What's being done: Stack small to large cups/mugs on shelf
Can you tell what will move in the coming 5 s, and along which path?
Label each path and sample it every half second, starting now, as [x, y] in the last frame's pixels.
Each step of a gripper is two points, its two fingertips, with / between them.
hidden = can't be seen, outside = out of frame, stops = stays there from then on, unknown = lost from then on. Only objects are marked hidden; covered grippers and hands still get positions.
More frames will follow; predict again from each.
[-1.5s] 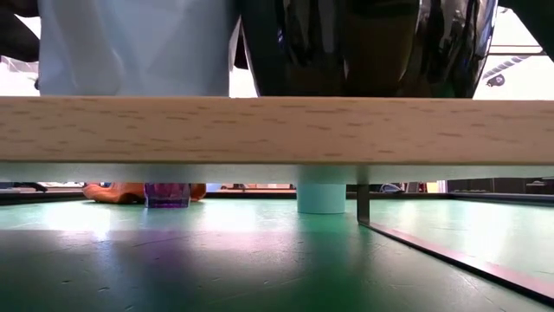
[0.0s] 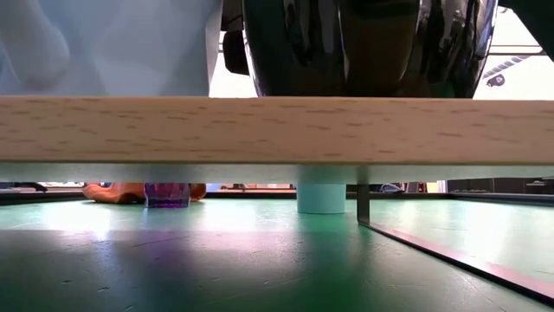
pale blue faceted mug: [106, 45] [106, 45] [106, 45] [106, 45] [106, 45] [106, 45] [106, 45] [106, 45] [106, 45] [102, 45] [87, 46]
glossy black mug: [368, 45] [368, 45] [368, 45] [368, 45] [368, 45] [368, 45] [368, 45] [368, 45] [368, 45] [352, 45] [309, 45]
right gripper: outside outside outside outside outside outside outside outside [480, 45]/[490, 49] [465, 52]/[474, 57] [425, 53]/[433, 60]

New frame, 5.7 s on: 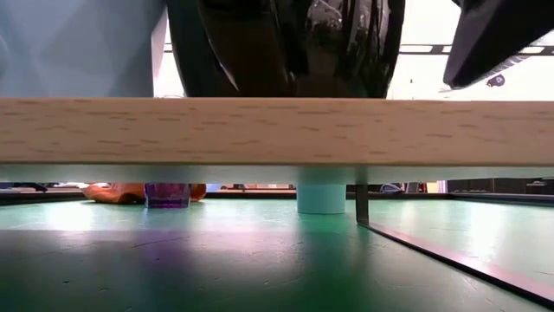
right gripper: [445, 81]/[455, 88] [463, 40]/[471, 44] outside outside outside outside outside outside outside outside outside

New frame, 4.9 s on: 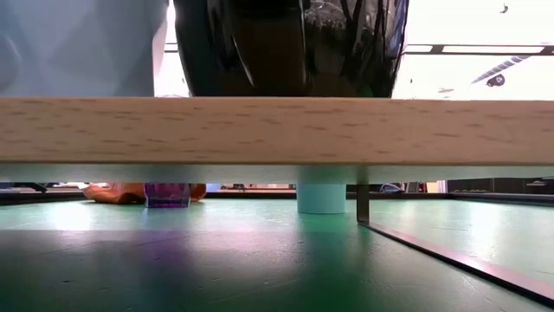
mint green cup: [321, 158] [321, 158] [321, 158] [321, 158] [321, 158] [320, 158] [319, 158] hidden [173, 39] [172, 88] [164, 130]
right gripper: outside outside outside outside [281, 108]/[355, 108] [287, 117]/[352, 117] [288, 103]/[343, 103] [257, 35]/[314, 40] [190, 11]/[233, 37] [177, 61]/[213, 77] [170, 98]/[202, 109]

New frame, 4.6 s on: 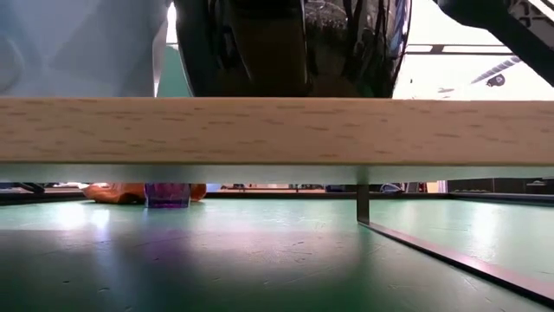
mint green cup: [171, 100] [163, 138] [160, 153] [161, 153] [159, 153] [155, 153] hidden hidden hidden hidden hidden
translucent purple cup: [167, 160] hidden hidden hidden hidden [183, 160] stops
left gripper: outside outside outside [95, 61]/[164, 52] [102, 79]/[172, 73] [115, 109]/[185, 107] outside outside outside outside outside
right gripper: [177, 74]/[212, 87] [168, 105]/[200, 115] [180, 91]/[223, 102] outside outside outside outside outside outside outside outside

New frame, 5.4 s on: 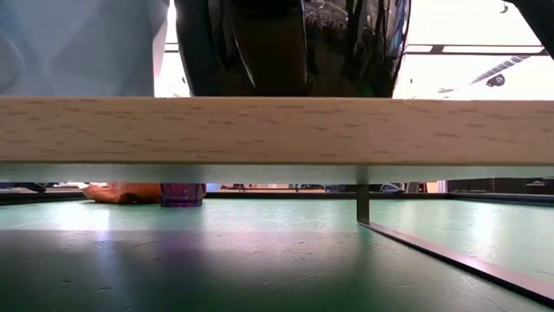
translucent purple cup: [183, 160] [183, 160] [183, 160] [183, 160] [183, 160] [183, 160] [183, 160] [183, 160] [183, 160] [172, 156] [158, 149]
left gripper: outside outside outside outside outside outside outside [113, 52]/[190, 48] [131, 96]/[206, 94] [137, 122]/[205, 122] [130, 117]/[190, 117]

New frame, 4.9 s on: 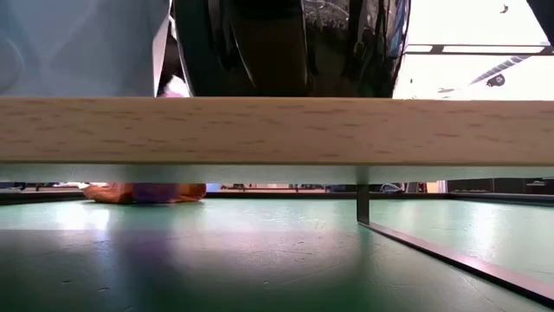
glossy black mug: [292, 45] [292, 45] [292, 45] [281, 46] [276, 47] stops

